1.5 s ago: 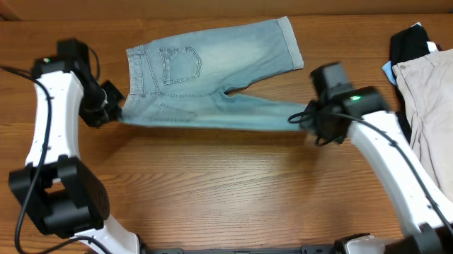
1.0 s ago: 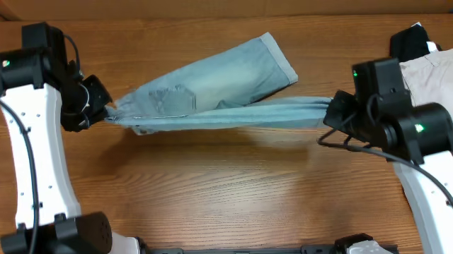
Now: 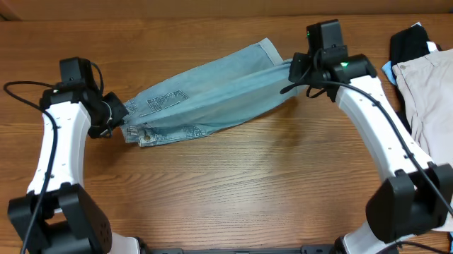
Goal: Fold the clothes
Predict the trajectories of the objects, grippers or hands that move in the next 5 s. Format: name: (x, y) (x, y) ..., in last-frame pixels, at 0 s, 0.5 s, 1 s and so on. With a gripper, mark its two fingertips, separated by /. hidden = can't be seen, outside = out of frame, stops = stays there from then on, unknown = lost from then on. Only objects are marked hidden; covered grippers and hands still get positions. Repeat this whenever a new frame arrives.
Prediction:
light blue denim shorts: (207, 99) (207, 97) (207, 95) (207, 95) (210, 97) (220, 104) (229, 111) (229, 111) (229, 111) (232, 111) (242, 111)
robot's left gripper: (118, 121)/(119, 121) (100, 111)/(123, 93) (95, 95)/(122, 73) (115, 95)/(145, 80) (125, 96)/(156, 82) (129, 101)/(161, 88) (124, 101)/(157, 91) (120, 94)/(154, 95) (130, 112)/(157, 110) (148, 114)/(167, 112) (171, 114)/(172, 113)
robot's right gripper: (301, 68)/(302, 68) (284, 39)/(309, 44) (283, 56)/(314, 62) (270, 70)/(296, 69) (271, 98)/(297, 96) (284, 119)/(313, 122) (289, 139)/(319, 145) (298, 109)/(334, 115) (301, 106)/(338, 110) (301, 103)/(336, 107) (304, 93)/(329, 97)

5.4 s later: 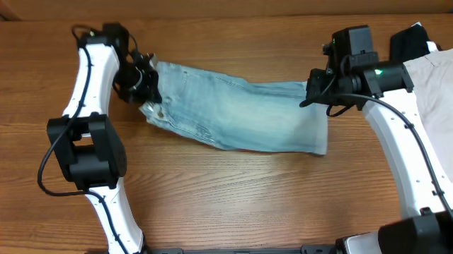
light blue denim shorts: (232, 111) (230, 110) (253, 113) (277, 122) (260, 117) (234, 109) (223, 105) (226, 106) (242, 114) (273, 116) (270, 115)
robot's left gripper: (158, 100)/(159, 100) (160, 85)/(161, 85) (215, 84)/(216, 84) (245, 87)/(246, 88) (200, 70)/(201, 71) (176, 71)/(177, 72) (164, 69)/(166, 70) (179, 70)/(181, 71) (221, 87)/(222, 88) (265, 99)/(267, 100) (251, 102)/(253, 102)
robot's right gripper: (312, 92)/(313, 92) (298, 103)/(298, 103) (295, 105)/(295, 105) (300, 105)/(300, 105) (299, 106)/(299, 106) (292, 105)/(292, 105) (286, 116)/(286, 116) (284, 124)/(285, 124) stops

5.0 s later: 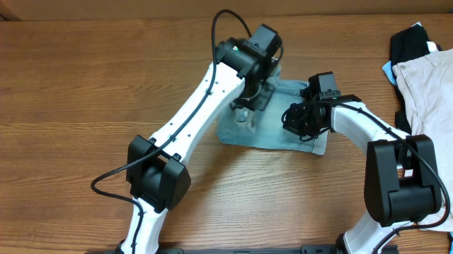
light blue denim shorts: (270, 115) (256, 111) (230, 104) (225, 101) (233, 102) (244, 104) (248, 104) (248, 104) (248, 104) (223, 92) (183, 73)
robot's left gripper: (251, 102)/(253, 102) (200, 79)/(202, 79) (173, 70)/(175, 70) (178, 69)/(180, 69) (206, 71)/(208, 72) (255, 97)/(268, 103) (239, 98)/(269, 109) (251, 112)/(274, 135) (265, 102)/(284, 129) (266, 117)/(280, 143) (232, 90)/(251, 112)
robot's right gripper: (285, 126)/(285, 126) (284, 119)/(284, 119) (287, 120)/(287, 120) (290, 119)/(290, 119) (288, 121)/(288, 121) (287, 121)/(287, 121) (307, 108)/(321, 117) (352, 100)/(371, 118) (351, 101)/(371, 119) stops

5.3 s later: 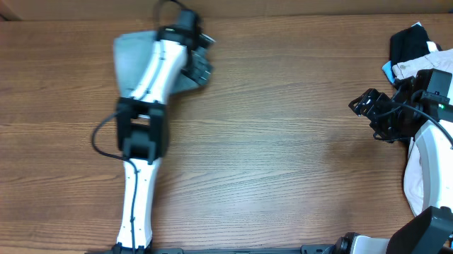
light blue denim shorts: (159, 61) (113, 55) (108, 58) (108, 58) (106, 56) (106, 56) (106, 58) (106, 58) (105, 57) (101, 57) (83, 58)
robot's left gripper: (178, 64)/(203, 78) (129, 56)/(156, 65) (99, 49)/(133, 47) (85, 81)/(116, 69) (87, 83)/(117, 74) (86, 88)/(117, 80) (46, 34)/(90, 23) (66, 21)/(108, 16) (107, 55)/(137, 56) (102, 57)/(131, 58) (79, 58)/(107, 57)
robot's right gripper: (350, 105)/(370, 123) (349, 106)/(370, 124) (349, 106)/(370, 125) (349, 106)/(370, 124) (349, 106)/(370, 125) (351, 101)/(377, 121) (388, 69)/(425, 90) (392, 71)/(431, 91) (390, 73)/(429, 93) (389, 76)/(427, 96) (389, 75)/(427, 96)

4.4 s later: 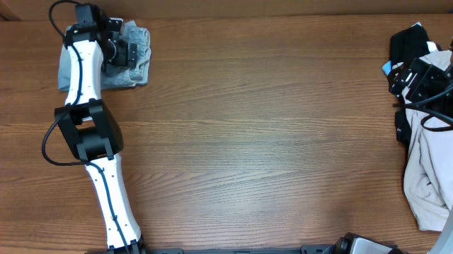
light blue denim shorts: (104, 56) (87, 58) (69, 59) stops
robot's left gripper: (105, 57)/(134, 58) (82, 57)/(110, 56) (72, 62)/(101, 60) (35, 0)/outside outside stops
robot's right gripper: (389, 76)/(427, 96) (389, 75)/(427, 96) (390, 73)/(428, 94) (405, 62)/(448, 82) (414, 83)/outside (405, 62)/(452, 80) (342, 112)/(383, 112) (316, 138)/(350, 133) (314, 146)/(347, 139) (312, 149)/(343, 145) (312, 149)/(343, 145)

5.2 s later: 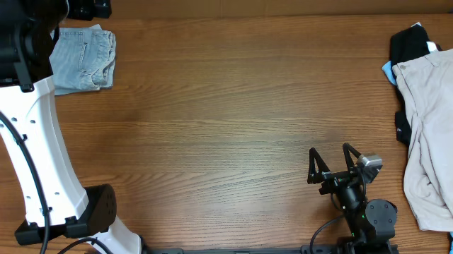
robot's left gripper: outside outside outside (97, 34)/(143, 41) (104, 127)/(148, 132) (126, 139)/(164, 144) (126, 147)/(165, 152) stops

